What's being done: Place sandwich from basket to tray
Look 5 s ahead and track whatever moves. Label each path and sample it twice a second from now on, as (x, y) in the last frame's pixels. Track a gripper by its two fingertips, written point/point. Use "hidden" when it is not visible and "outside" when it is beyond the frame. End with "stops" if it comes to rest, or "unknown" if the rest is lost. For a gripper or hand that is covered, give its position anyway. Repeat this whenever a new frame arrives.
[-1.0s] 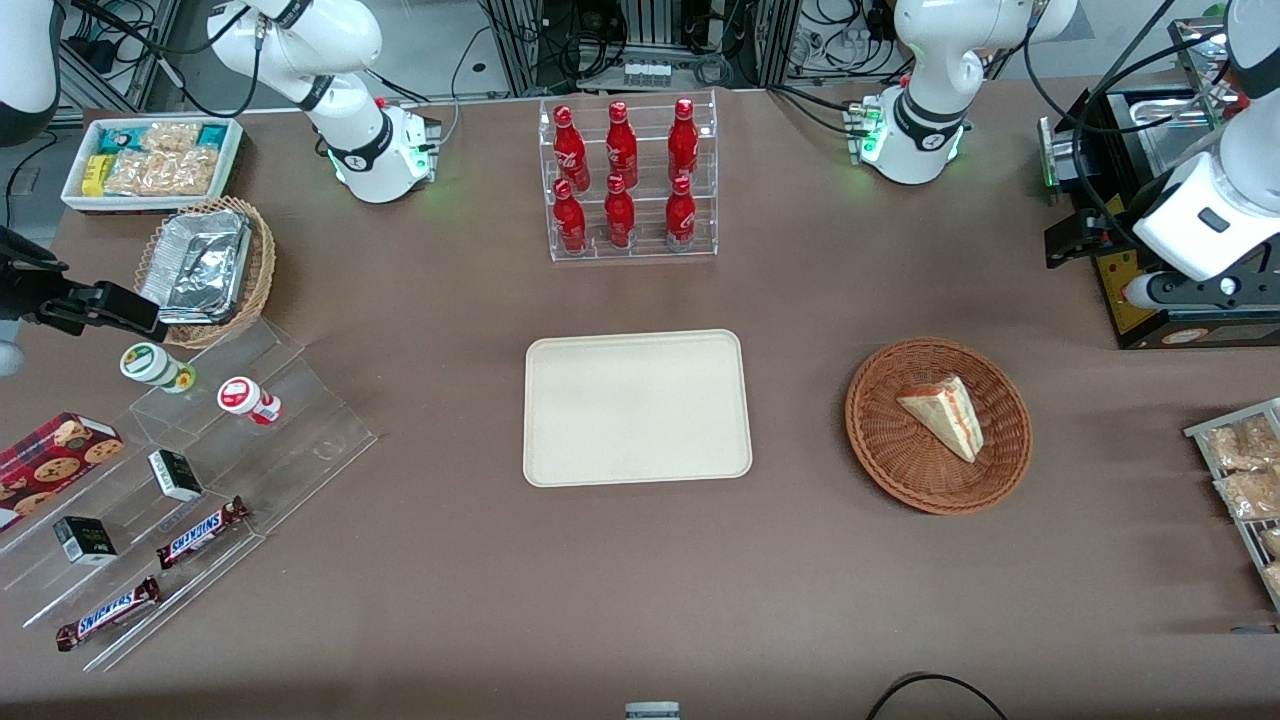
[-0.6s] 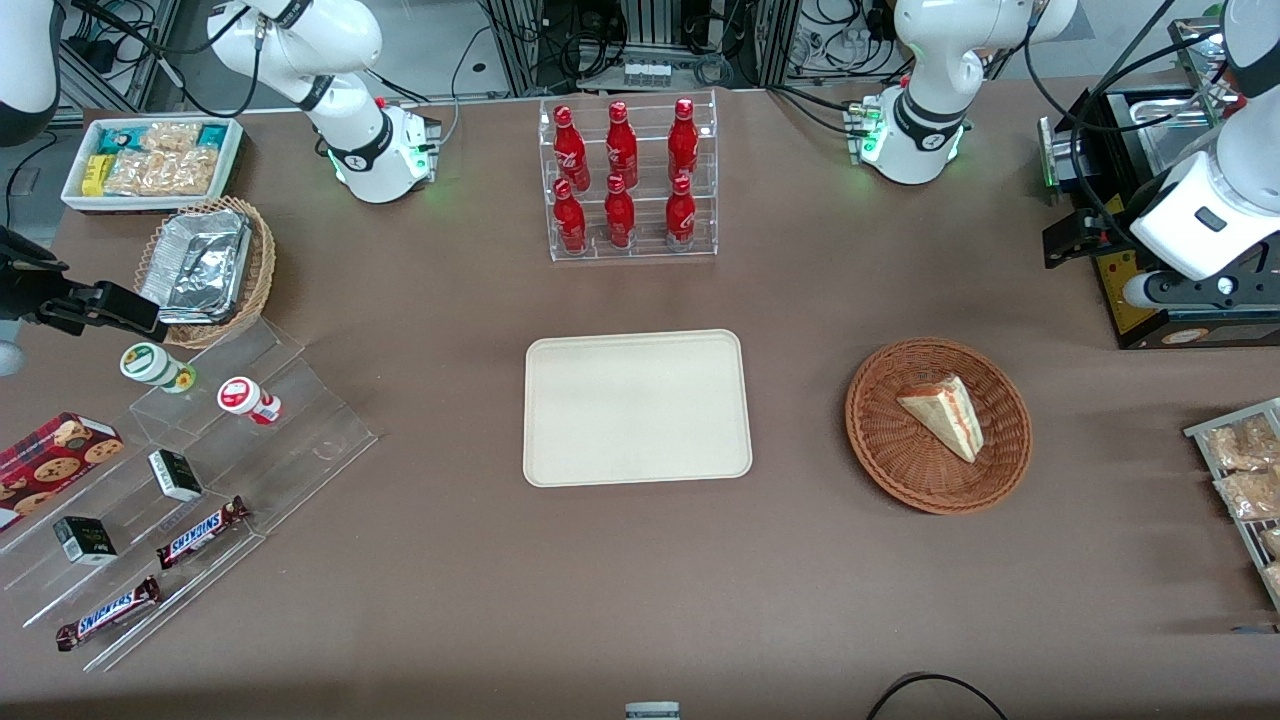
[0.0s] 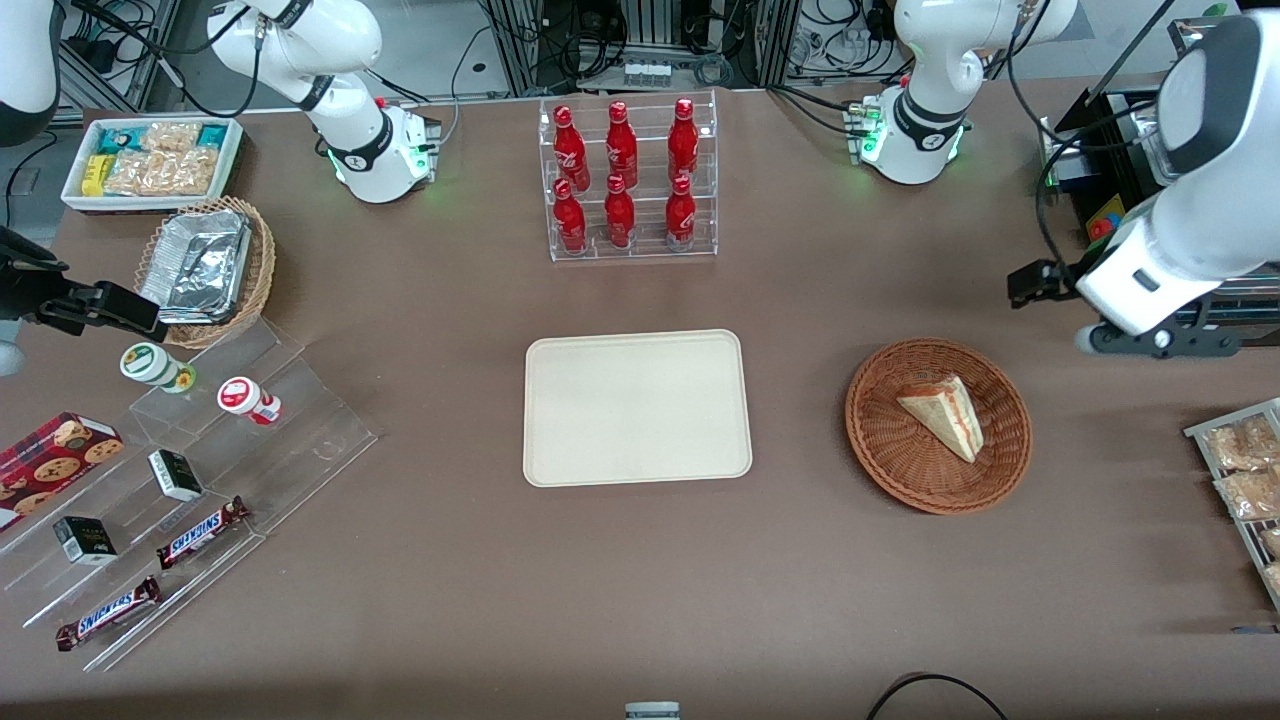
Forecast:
triangular sandwich: (946, 414) (946, 414) (946, 414) (946, 414) (946, 414) (946, 414) (947, 414) (949, 414) (921, 410) (821, 405) (717, 401)
gripper: (1017, 301)/(1095, 303) (975, 354)/(1042, 357) (948, 377)/(1009, 378) (941, 393)/(995, 374) (942, 415)/(979, 379) (936, 411)/(972, 374) (925, 416)/(960, 381) (934, 404)/(947, 390) (927, 388)/(936, 384) (812, 372)/(822, 370) (703, 372)/(712, 371)

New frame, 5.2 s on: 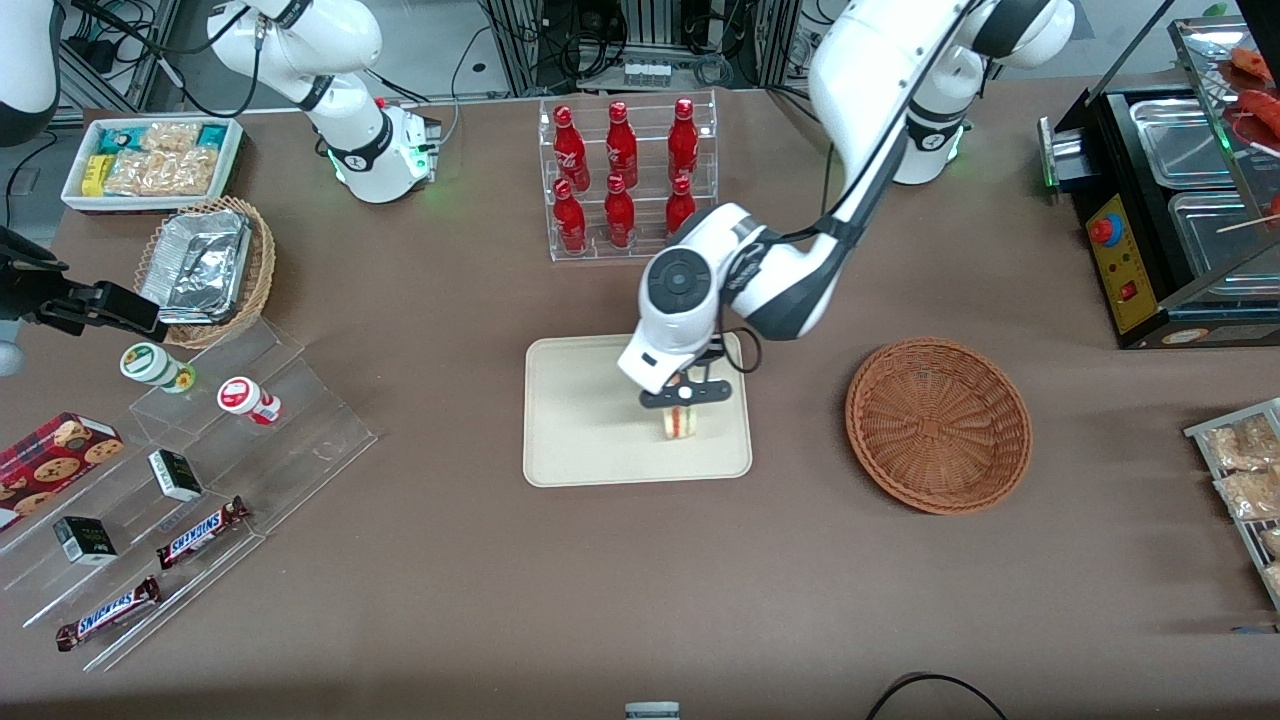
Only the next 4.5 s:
triangular sandwich: (678, 400) (646, 400) stops
gripper: (674, 370)/(683, 369) (640, 372)/(649, 371) (638, 378)/(646, 376) (631, 381)/(650, 376) (608, 382)/(661, 370) (627, 368)/(686, 360) (732, 391)/(799, 384) (820, 380)/(891, 380) (911, 347)/(985, 352) (961, 302)/(1039, 304)

